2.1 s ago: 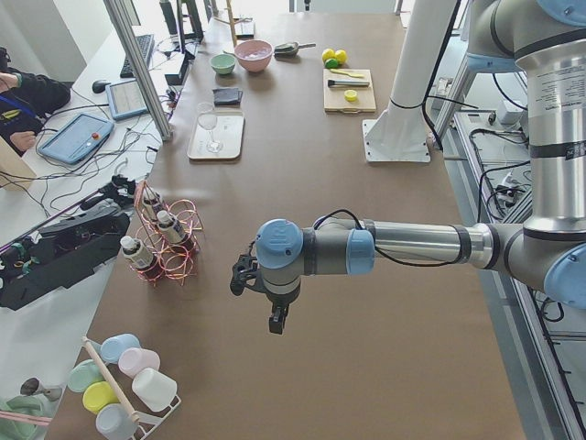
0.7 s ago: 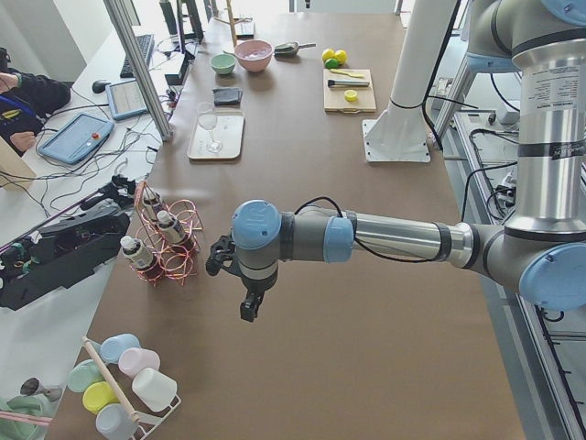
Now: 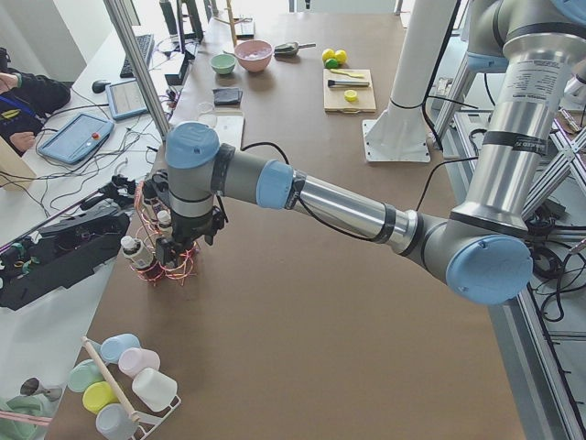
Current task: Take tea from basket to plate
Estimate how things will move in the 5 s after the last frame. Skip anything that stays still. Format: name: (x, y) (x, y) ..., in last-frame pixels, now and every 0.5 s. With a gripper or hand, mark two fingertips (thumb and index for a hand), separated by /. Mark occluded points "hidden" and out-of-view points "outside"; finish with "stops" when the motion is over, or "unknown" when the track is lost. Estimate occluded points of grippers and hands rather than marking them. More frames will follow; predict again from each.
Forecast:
copper wire basket: (168, 238) (168, 238) (168, 238) (168, 238) (168, 238) (168, 235) (168, 231) (169, 229) (181, 233) (206, 223) (268, 174)
white-capped tea bottle: (157, 210) (157, 210) (157, 210) (157, 210) (157, 210) (156, 207) (155, 204) (155, 201) (163, 205) (185, 197) (247, 152)
white-capped tea bottle: (143, 258) (143, 258) (143, 258) (143, 258) (143, 258) (144, 256) (146, 253) (148, 251) (159, 256) (184, 247) (250, 197)
white-capped tea bottle: (176, 233) (176, 233) (176, 233) (176, 233) (176, 233) (177, 229) (178, 225) (180, 222) (192, 226) (217, 217) (277, 170)
robot's left gripper: (175, 267)/(208, 246) (140, 201)/(176, 192) (127, 184)/(163, 181) (120, 192)/(154, 190) (118, 196)/(152, 194) (125, 197)/(151, 196) (135, 196)/(143, 196) (130, 185)/(139, 186) (135, 187)/(144, 187) (174, 172)/(184, 172) (241, 125)/(249, 126)

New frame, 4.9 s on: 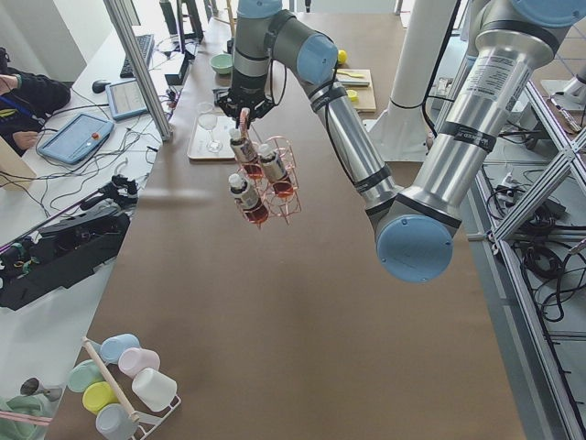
copper wire basket: (266, 176) (274, 166) (282, 156) (290, 146) (296, 139) (302, 131) (307, 125) (305, 124) stops
white-capped tea bottle: (245, 154) (255, 143) (264, 132) (273, 121) (280, 116) (287, 110) (293, 104) stops
white-capped tea bottle: (248, 199) (258, 185) (267, 170) (276, 156) (283, 149) (290, 142) (295, 136) (293, 136) stops
white-capped tea bottle: (276, 171) (283, 161) (291, 150) (299, 140) (305, 132) (311, 125) (317, 119) (315, 119) stops
hand on the left: (36, 134)/(38, 139) outside outside outside outside outside (38, 120)/(44, 127) stops
hand on the right: (3, 80)/(1, 88) (2, 80)/(1, 88) (2, 80)/(1, 88) (3, 81)/(2, 89) (15, 94)/(14, 102) (28, 108)/(26, 115) (39, 119)/(36, 126) stops
robot's left gripper: (233, 131)/(242, 131) (263, 106)/(271, 107) (274, 104)/(281, 103) (285, 94)/(292, 94) (290, 89)/(296, 88) (297, 82)/(303, 81) (296, 78)/(302, 77) (296, 80)/(302, 79) (294, 82)/(300, 81) stops
robot's right gripper: (306, 15)/(307, 7) (306, 15)/(307, 7) (306, 15)/(307, 7) (306, 19)/(306, 10) (305, 21)/(304, 13) (302, 19)/(302, 12) (294, 22)/(295, 16) (280, 34)/(284, 28) (269, 51)/(276, 44) (267, 67)/(275, 59) (266, 80)/(276, 71)

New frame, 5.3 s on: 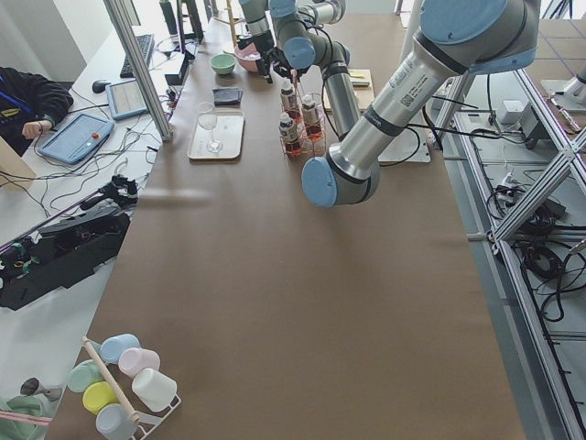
copper wire basket: (302, 123) (302, 123) (302, 123) (302, 123) (302, 123) (302, 122) (300, 121) (297, 119) (289, 122) (260, 154) (233, 186)
white-capped tea bottle: (289, 102) (289, 101) (289, 101) (289, 97) (289, 92) (284, 87) (261, 81) (240, 76) (227, 95) (222, 100) hidden
white-capped tea bottle: (289, 135) (289, 135) (289, 135) (290, 135) (290, 135) (290, 135) (287, 134) (283, 134) (276, 139) (248, 172) (218, 205)
white-capped tea bottle: (311, 117) (311, 117) (311, 117) (311, 117) (311, 117) (311, 117) (308, 117) (305, 117) (297, 119) (269, 148) (243, 179)
robot's left gripper: (292, 83)/(297, 82) (292, 84)/(298, 83) (292, 84)/(298, 83) (293, 83)/(299, 82) (293, 83)/(299, 82) (293, 83)/(299, 82) (293, 84)/(299, 83) (291, 80)/(297, 79) (281, 76)/(287, 75) (255, 96)/(262, 95) (224, 141)/(231, 140)
robot's right gripper: (270, 85)/(280, 76) (276, 91)/(284, 81) (280, 93)/(287, 85) (283, 93)/(287, 88) (281, 89)/(285, 85) (279, 68)/(283, 64) (264, 46)/(269, 43) (232, 56)/(237, 53) (221, 78)/(225, 75) (216, 82)/(220, 79) (212, 85)/(216, 82)

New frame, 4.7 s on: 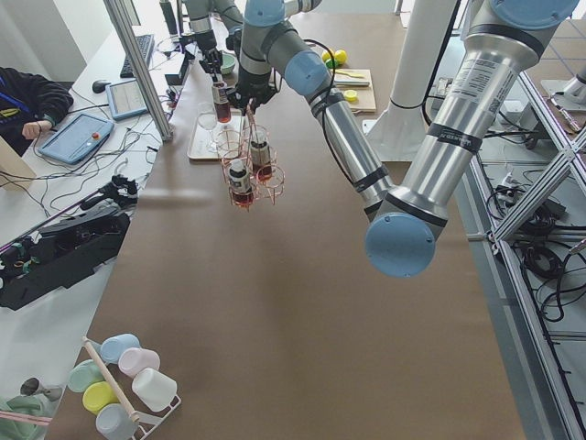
copper wire basket: (251, 164) (225, 196) (198, 227) (188, 227) (180, 223) (173, 222) (171, 230) (169, 238) (171, 237) stops
white-capped tea bottle: (240, 182) (208, 215) (177, 248) (165, 248) (155, 244) (147, 243) (143, 251) (140, 258) (144, 255) (148, 253) (151, 250)
white-capped tea bottle: (260, 157) (235, 189) (209, 221) (199, 222) (191, 219) (183, 218) (179, 226) (176, 233) (179, 231) (181, 229) (183, 227)
hand on the left: (38, 124)/(42, 130) (38, 124)/(42, 130) (38, 124)/(42, 130) (39, 124)/(43, 130) (40, 124)/(43, 130) (40, 124)/(44, 129) (39, 119)/(43, 125) (37, 116)/(43, 123) (35, 127)/(40, 133) (32, 138)/(38, 143) (29, 148)/(36, 151)
hand on the right: (41, 122)/(38, 128) (41, 122)/(38, 128) (41, 122)/(38, 128) (42, 122)/(39, 129) (42, 123)/(39, 129) (42, 122)/(39, 129) (41, 119)/(38, 125) (39, 115)/(36, 121) (28, 105)/(23, 111) (17, 95)/(11, 100) (7, 86)/(1, 92)
robot's left gripper: (246, 111)/(253, 110) (211, 153)/(219, 153) (174, 177)/(183, 177) (150, 182)/(158, 183) (138, 177)/(147, 179) (133, 180)/(142, 182) (130, 190)/(139, 192) (130, 194)/(139, 196) (133, 198)/(141, 200) (136, 201)/(145, 203) (126, 198)/(159, 204)
robot's right gripper: (214, 82)/(218, 79) (212, 86)/(216, 83) (212, 88)/(216, 84) (208, 85)/(217, 78) (215, 71)/(226, 64) (238, 56)/(245, 50) (267, 42)/(268, 35) (293, 24)/(290, 16) (310, 14)/(308, 6) (315, 12)/(314, 4) (315, 13)/(314, 4)

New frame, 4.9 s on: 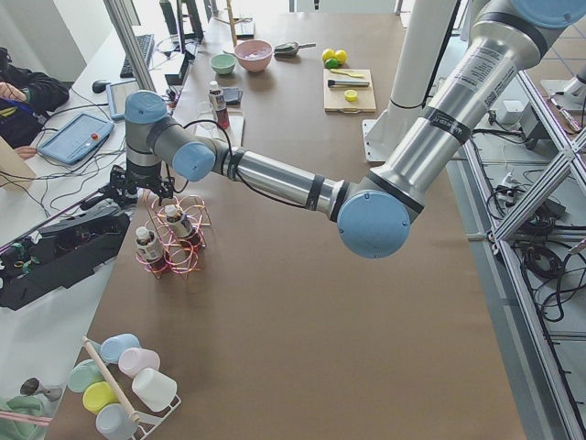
robot's left gripper: (128, 199)/(157, 205) (125, 196)/(159, 203) (131, 191)/(167, 196) (151, 202)/(182, 190) (168, 239)/(184, 211) (192, 265)/(197, 232) (212, 290)/(213, 255) (229, 311)/(228, 278) (238, 305)/(235, 274) (252, 308)/(248, 276) (259, 319)/(256, 286)

